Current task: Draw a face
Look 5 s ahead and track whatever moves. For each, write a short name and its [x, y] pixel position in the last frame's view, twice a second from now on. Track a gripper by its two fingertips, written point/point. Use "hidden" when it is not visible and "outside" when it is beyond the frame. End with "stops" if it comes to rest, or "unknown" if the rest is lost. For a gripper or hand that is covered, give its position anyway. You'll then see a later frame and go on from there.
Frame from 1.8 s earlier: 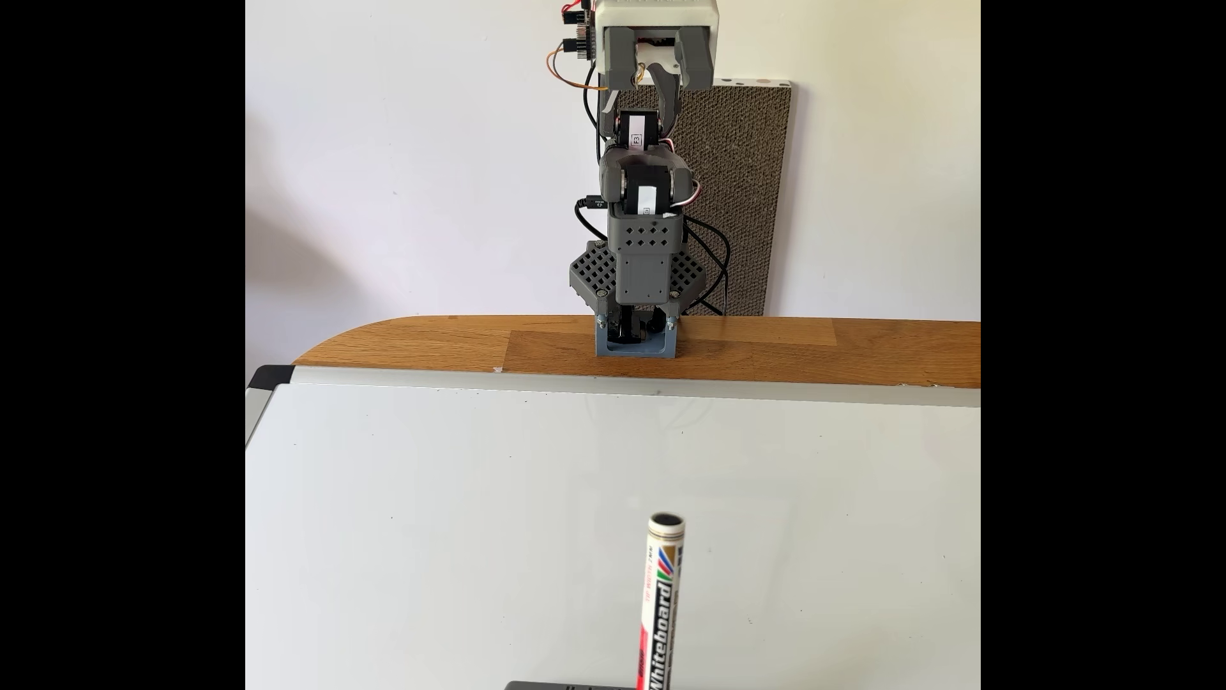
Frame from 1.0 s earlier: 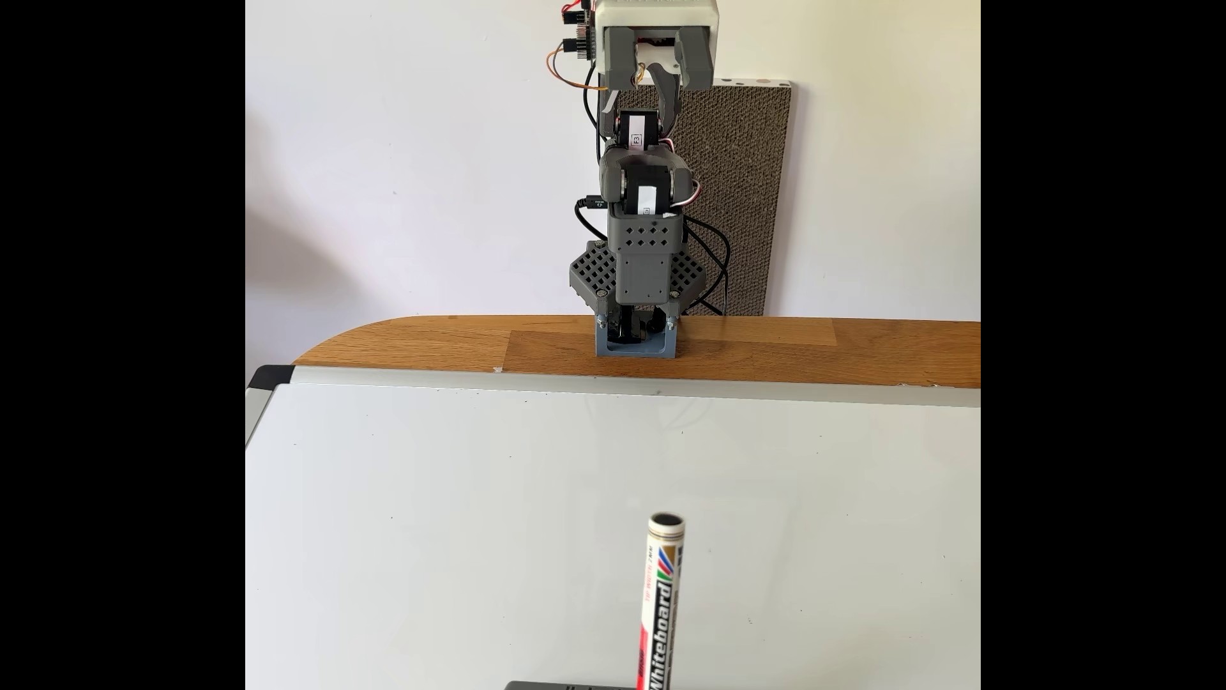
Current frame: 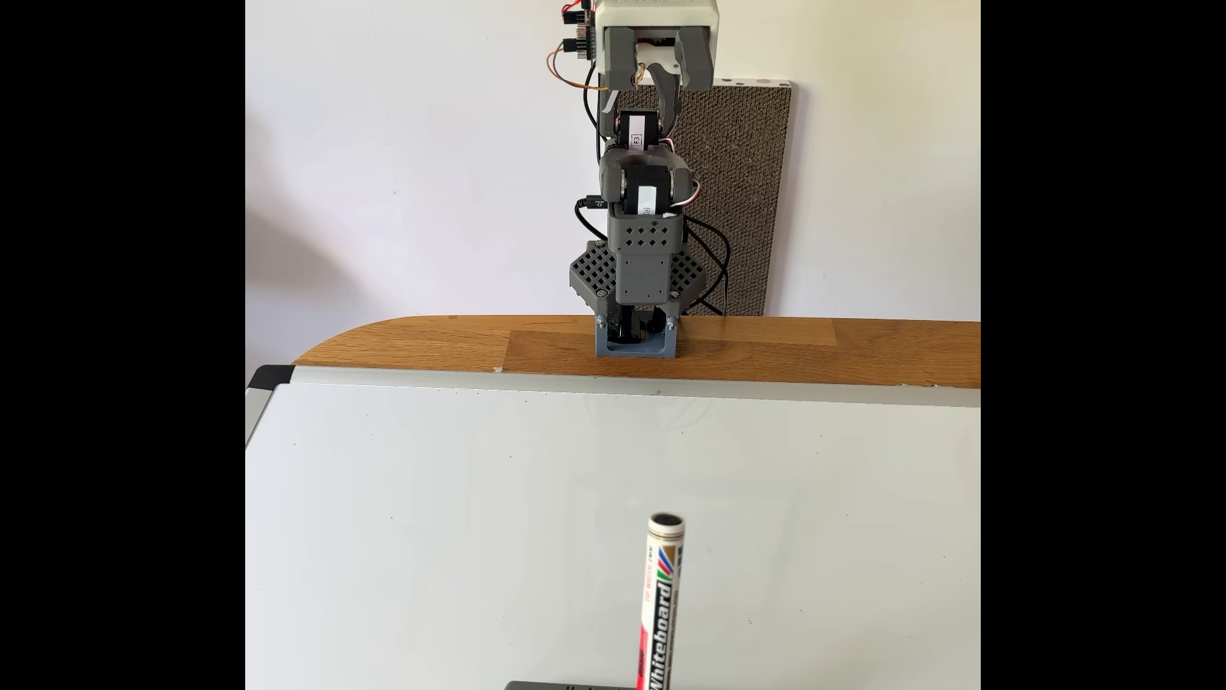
gripper: [659, 70]/outside [659, 70]/outside [661, 69]/outside [689, 63]/outside [708, 328]/[786, 265] [677, 418]/[741, 444] [695, 421]/[773, 476] [690, 454]/[762, 536] [675, 471]/[732, 580] [674, 465]/[729, 584] [672, 475]/[725, 607]

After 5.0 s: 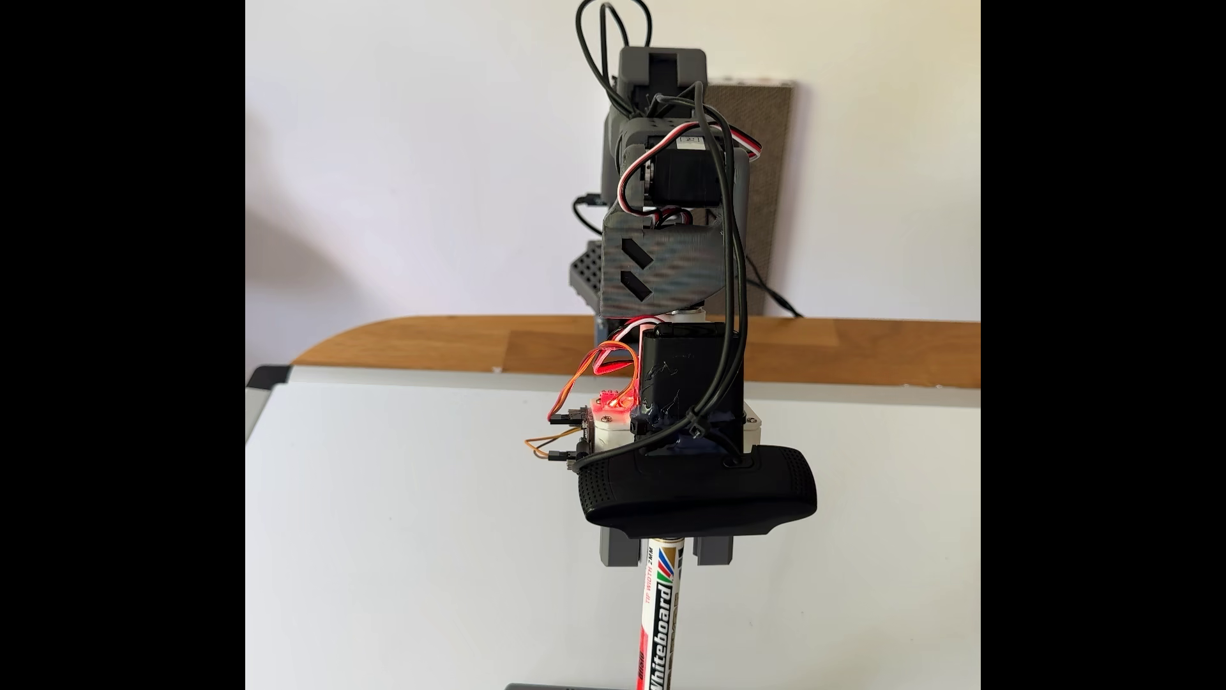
gripper: [672, 475]/[725, 607] [672, 475]/[725, 607] [675, 469]/[732, 582] [675, 468]/[732, 583] [673, 472]/[728, 599] [673, 476]/[727, 607] [674, 523]/[705, 603] [674, 534]/[688, 572] [674, 534]/[682, 555] [674, 533]/[679, 547] [670, 529]/[670, 531]

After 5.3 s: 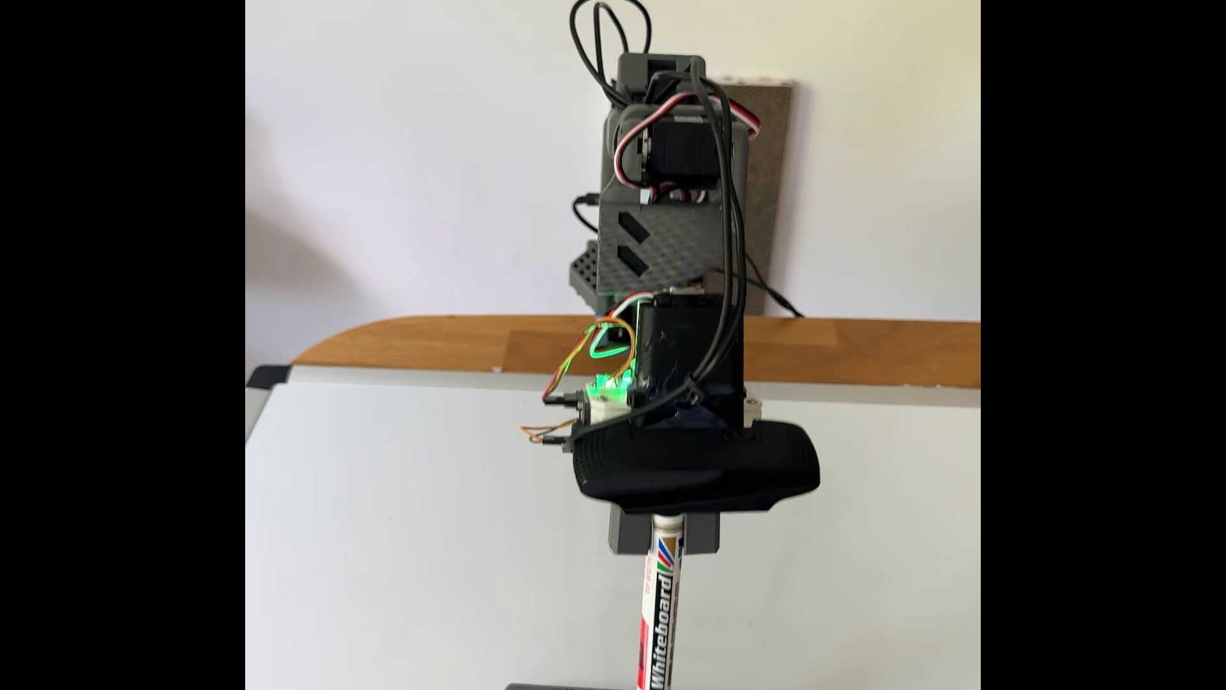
whiteboard marker: [657, 646] [668, 534] [679, 423] [695, 343] [729, 389] [763, 434] [779, 472] [769, 499] [759, 525] [747, 526] [712, 506]
gripper: [672, 519]/[672, 520] [668, 471]/[669, 472] [671, 340]/[671, 340] [698, 231]/[698, 230] [704, 260]/[705, 260] [767, 308]/[769, 308] [755, 401]/[757, 401] [750, 429]/[752, 429] [750, 445]/[752, 445] [742, 437]/[744, 436] [729, 414]/[731, 414]

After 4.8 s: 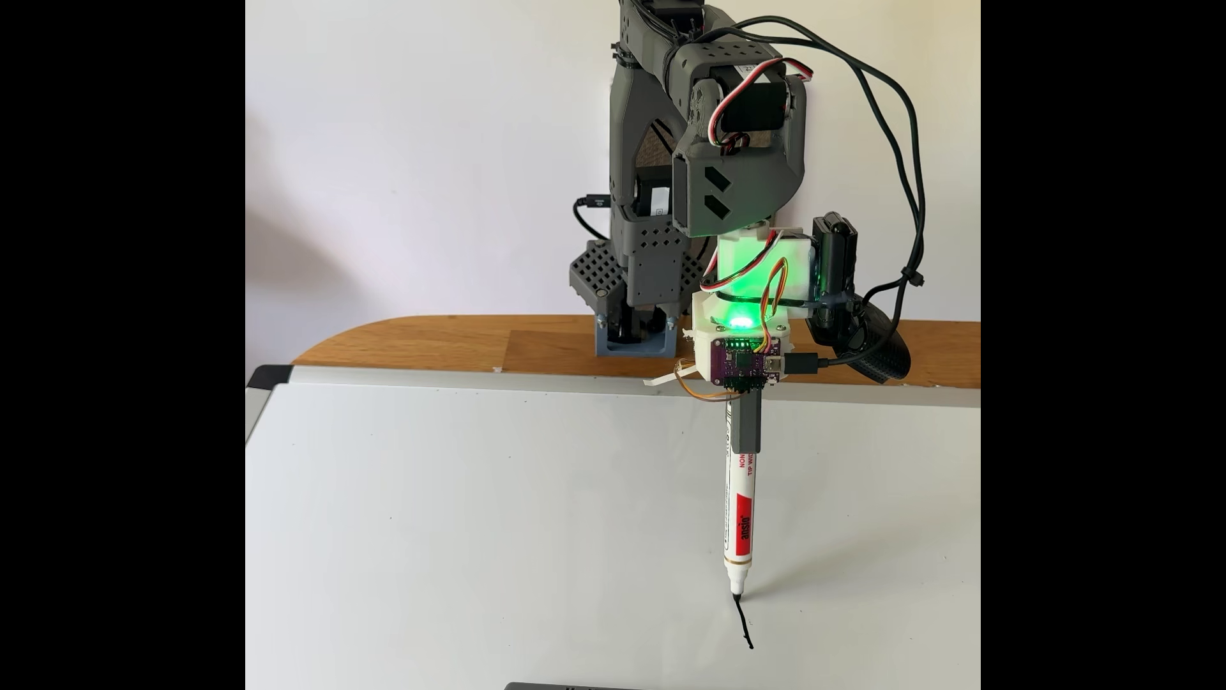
whiteboard marker: [739, 504] [670, 508] [638, 522] [619, 532] [619, 531] [620, 519] [633, 487] [694, 461] [770, 414] [797, 425] [802, 430]
gripper: [734, 415]/[736, 415] [677, 412]/[679, 412] [623, 422]/[626, 422] [622, 435]/[624, 436] [622, 445]/[624, 445] [622, 427]/[624, 428] [623, 401]/[625, 401] [698, 360]/[701, 360] [752, 316]/[754, 316] [786, 333]/[787, 333] [806, 340]/[807, 341]

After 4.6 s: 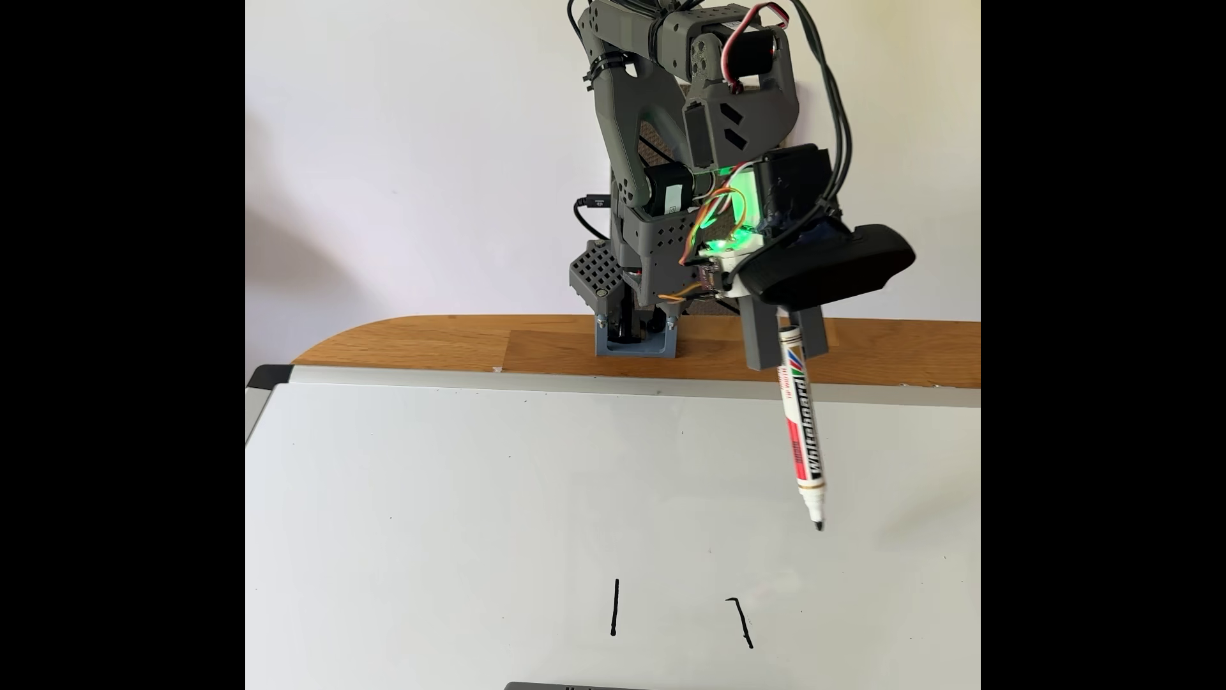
whiteboard marker: [803, 427] [802, 431] [801, 435] [789, 443] [791, 450] [757, 460] [671, 468] [585, 466] [531, 458] [543, 447] [619, 370]
gripper: [790, 333]/[791, 334] [799, 343]/[799, 344] [793, 342]/[794, 342] [784, 347]/[785, 348] [783, 357]/[784, 357] [752, 366]/[753, 367] [676, 377]/[676, 378] [597, 374]/[597, 375] [550, 366]/[549, 366] [556, 358]/[555, 358] [623, 289]/[623, 289]

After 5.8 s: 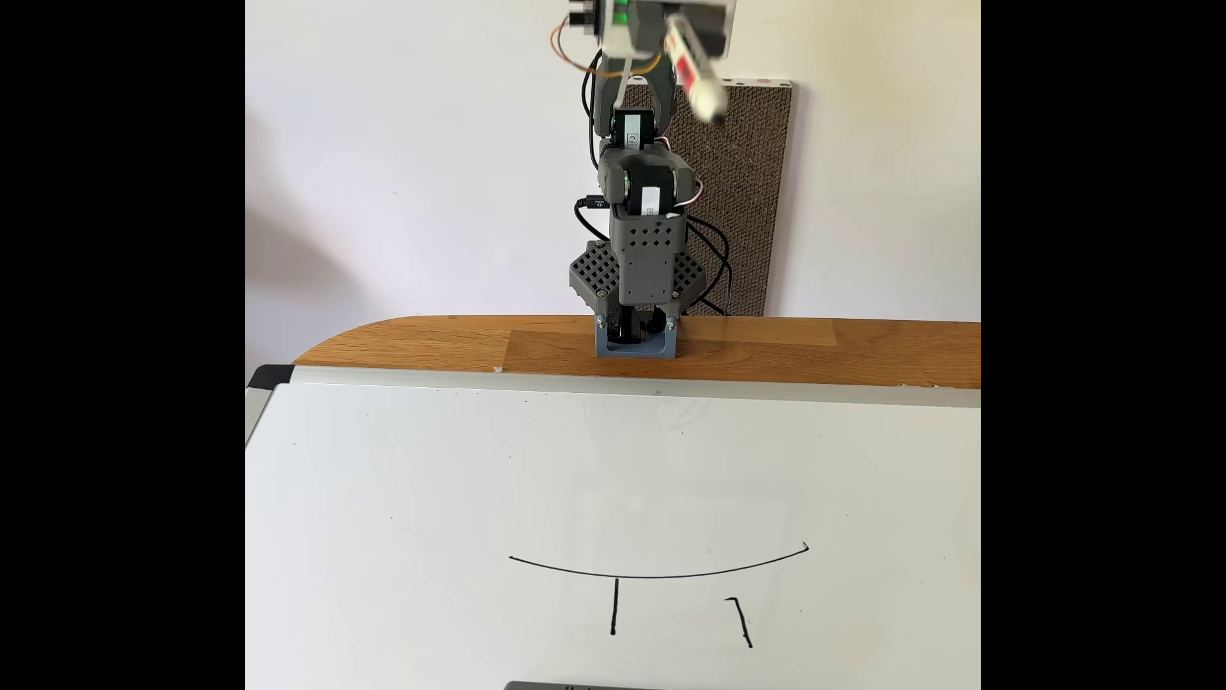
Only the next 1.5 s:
whiteboard marker: [695, 63] [680, 117] stops
gripper: [678, 64]/[678, 62] [669, 84]/[669, 82] stops

